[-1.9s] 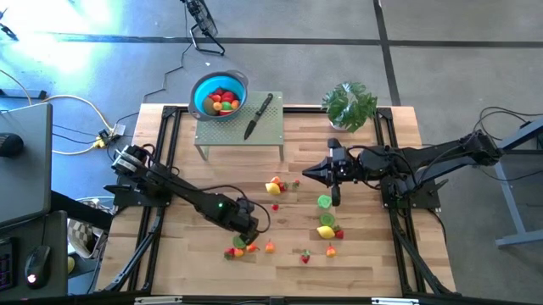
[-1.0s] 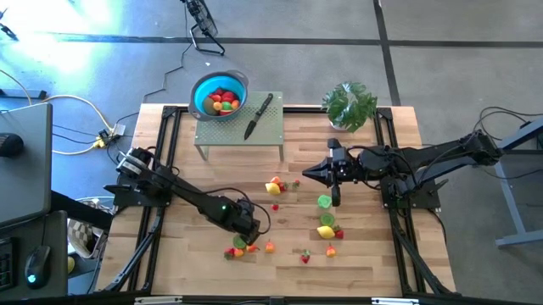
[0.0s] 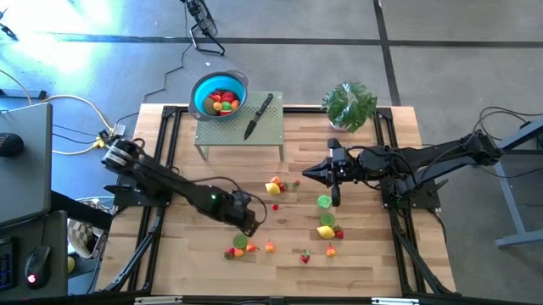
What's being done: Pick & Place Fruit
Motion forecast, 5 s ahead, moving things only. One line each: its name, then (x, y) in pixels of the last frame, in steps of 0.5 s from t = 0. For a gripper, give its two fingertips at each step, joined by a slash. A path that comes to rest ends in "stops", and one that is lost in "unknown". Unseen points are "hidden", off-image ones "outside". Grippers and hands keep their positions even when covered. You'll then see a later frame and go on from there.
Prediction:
small red-orange fruit: hidden hidden hidden (236, 115) (227, 100) (223, 99) stops
robot's left gripper: (242, 217)/(247, 221) (245, 189)/(250, 193) (245, 156)/(249, 158) (236, 112)/(241, 114) (217, 90)/(223, 92) (216, 90)/(222, 92) (213, 91)/(221, 94) (214, 91)/(227, 94) (228, 103)/(234, 106) (244, 129)/(244, 129) (240, 162)/(240, 162)
robot's right gripper: (303, 173)/(303, 173) (303, 173)/(303, 173) (303, 170)/(303, 170) (302, 144)/(302, 144) (306, 128)/(306, 128) (308, 123)/(308, 123) (308, 123)/(308, 123) (308, 123)/(308, 123) (308, 128)/(308, 128) (306, 150)/(306, 150) (305, 167)/(305, 167)

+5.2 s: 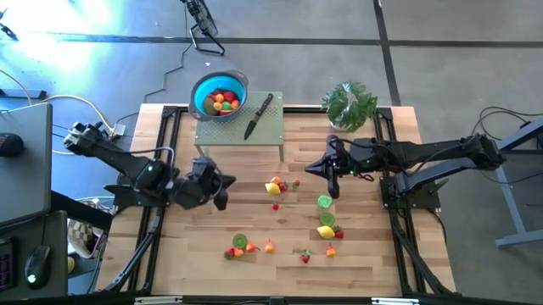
robot's left gripper: (236, 178)/(236, 179) (232, 202)/(232, 202) (231, 220)/(231, 220) (229, 236)/(230, 236) (223, 242)/(223, 243) (217, 241)/(220, 241) (210, 240)/(225, 242) (213, 249)/(229, 251) (223, 241)/(239, 240) (233, 237)/(248, 236) (232, 239)/(247, 237)
robot's right gripper: (305, 169)/(305, 169) (304, 152)/(304, 152) (304, 150)/(304, 150) (303, 157)/(303, 157) stops

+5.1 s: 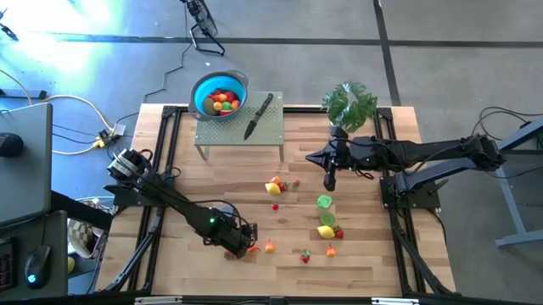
robot's left gripper: (232, 239)/(247, 237) (232, 237)/(247, 239) (232, 237)/(247, 239) (233, 239)/(248, 242) (233, 240)/(248, 244) (231, 239)/(246, 244) (229, 240)/(243, 245) (229, 240)/(243, 246) (230, 241)/(242, 245) (229, 241)/(241, 245) (226, 238)/(238, 243)

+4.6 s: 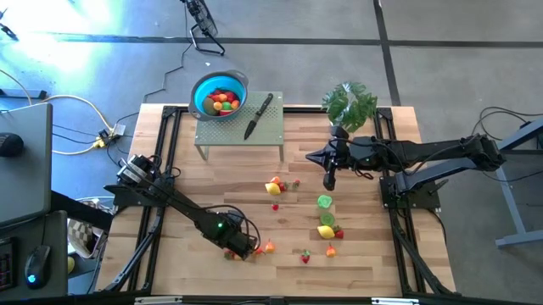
green kiwi half: hidden hidden hidden (216, 171) (209, 118) (215, 99) (223, 92) (224, 90) stops
robot's left gripper: (229, 241)/(240, 245) (226, 237)/(237, 242) (226, 219)/(235, 227) (217, 167)/(223, 173) (207, 115)/(217, 118) (210, 97)/(220, 99) (215, 89)/(226, 90) stops
robot's right gripper: (306, 157)/(306, 157) (306, 157)/(306, 157) (307, 153)/(307, 152) (310, 144)/(310, 144) (313, 122)/(313, 122) (319, 106)/(319, 106) (324, 105)/(324, 105) stops

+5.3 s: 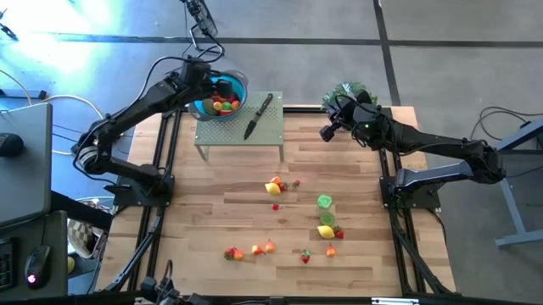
robot's left gripper: (213, 83)/(227, 85) (218, 84)/(222, 84) (220, 88)/(222, 89) (225, 105)/(226, 106) (226, 132)/(228, 134) (233, 164)/(235, 166) (230, 195)/(231, 197) (236, 217)/(236, 217) (233, 233)/(233, 233) (215, 254)/(215, 254) (214, 257)/(215, 257)
robot's right gripper: (324, 104)/(324, 104) (324, 104)/(324, 104) (324, 104)/(324, 104) (324, 104)/(324, 104) (318, 110)/(318, 110) (310, 124)/(310, 124) (309, 130)/(309, 130) (309, 133)/(309, 133) (308, 142)/(308, 142) stops

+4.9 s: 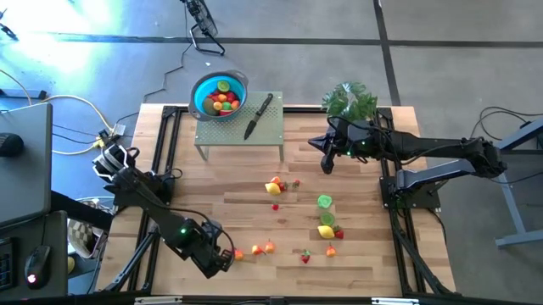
robot's left gripper: (214, 257)/(214, 257) (209, 254)/(218, 259) (212, 254)/(224, 260) (216, 259)/(228, 265) (220, 256)/(231, 261) (219, 256)/(230, 261) (220, 256)/(230, 261) (224, 259)/(226, 260) (226, 260)/(226, 260) (228, 255)/(228, 255) (247, 239)/(247, 239)

